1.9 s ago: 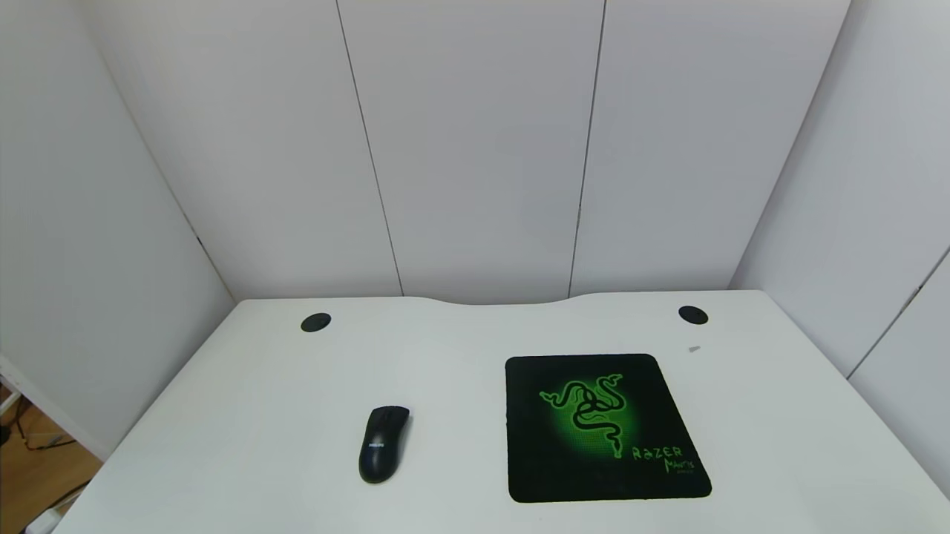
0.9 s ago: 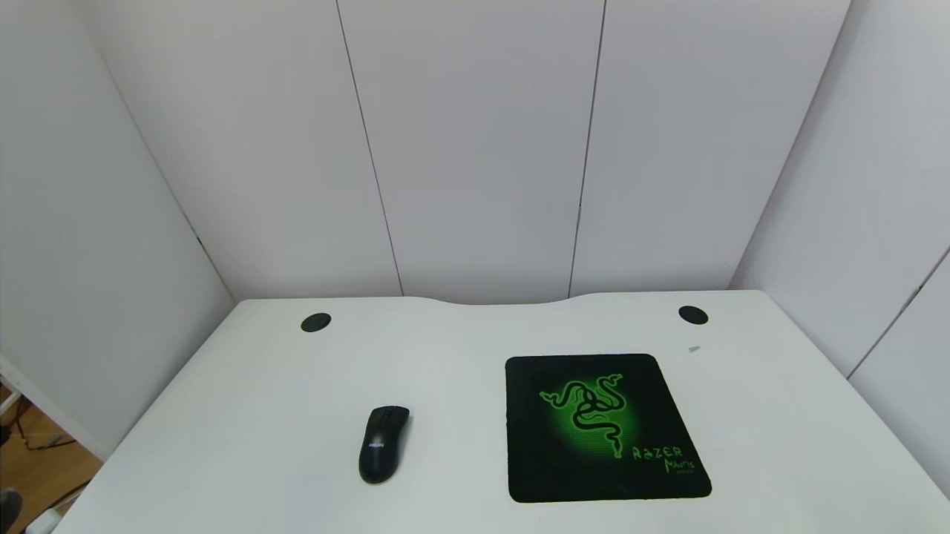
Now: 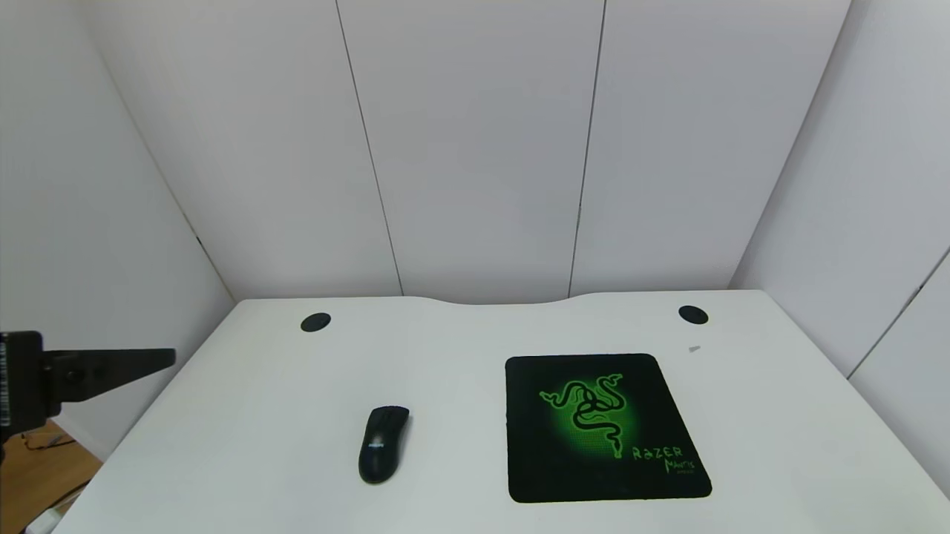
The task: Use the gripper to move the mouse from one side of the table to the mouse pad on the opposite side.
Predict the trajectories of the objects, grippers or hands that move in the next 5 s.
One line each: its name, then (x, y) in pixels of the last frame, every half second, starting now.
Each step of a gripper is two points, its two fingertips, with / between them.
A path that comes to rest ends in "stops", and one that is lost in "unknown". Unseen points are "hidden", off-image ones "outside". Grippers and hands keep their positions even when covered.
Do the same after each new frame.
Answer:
robot's left gripper: (46, 351)/(162, 345) (150, 355)/(252, 346) (226, 357)/(319, 348) (291, 392)/(371, 391) (321, 414)/(392, 414) (336, 427)/(404, 425) (335, 438)/(402, 437) (346, 435)/(401, 434) (359, 437)/(392, 436) (358, 435)/(390, 434) (353, 421)/(388, 416)

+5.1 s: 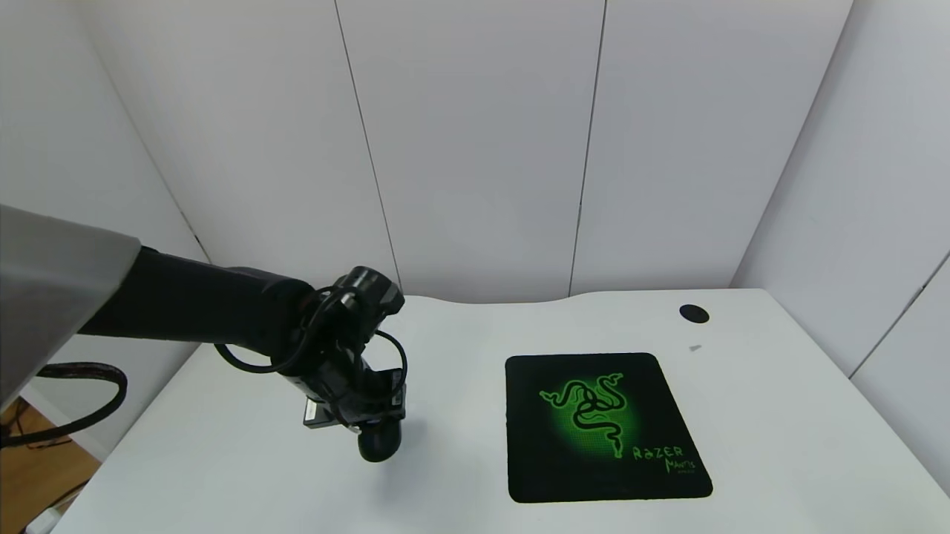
black computer mouse: (383, 423) (408, 410) (433, 395) (484, 402) (523, 414) (538, 428) (543, 436) (542, 444) stops
robot's left gripper: (356, 416)/(391, 411) (381, 402)/(418, 394) (407, 388)/(445, 379) (455, 392)/(494, 385) (497, 400)/(534, 394) (514, 413)/(549, 408) (521, 422)/(553, 417) (521, 432)/(553, 429) (522, 435)/(555, 432) (515, 435)/(563, 431) (510, 431)/(568, 426)

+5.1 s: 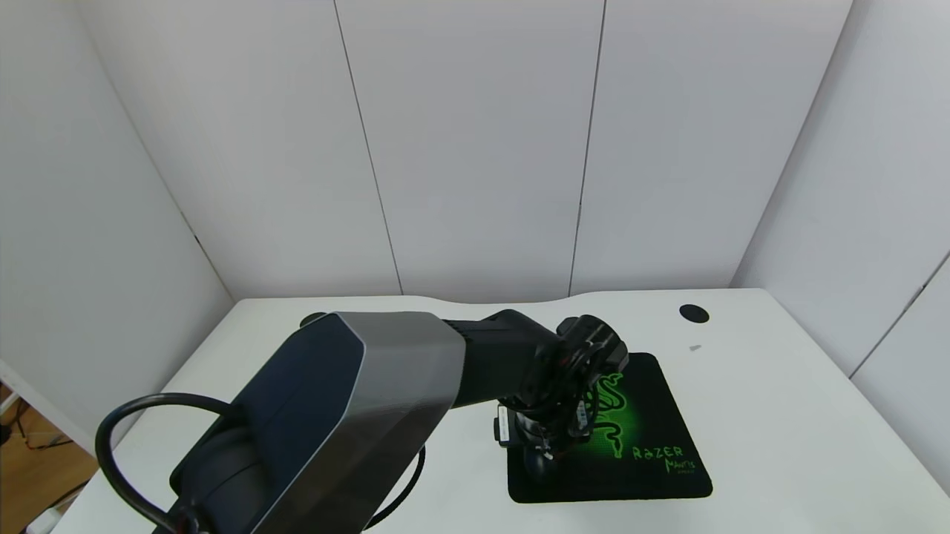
robot's left gripper: (509, 429)/(569, 424) (493, 394)/(559, 391) (419, 324)/(486, 314) (318, 280)/(386, 267) (207, 264)/(283, 246) (130, 268)/(220, 249) (37, 290)/(146, 266) outside/(3, 302) outside outside outside

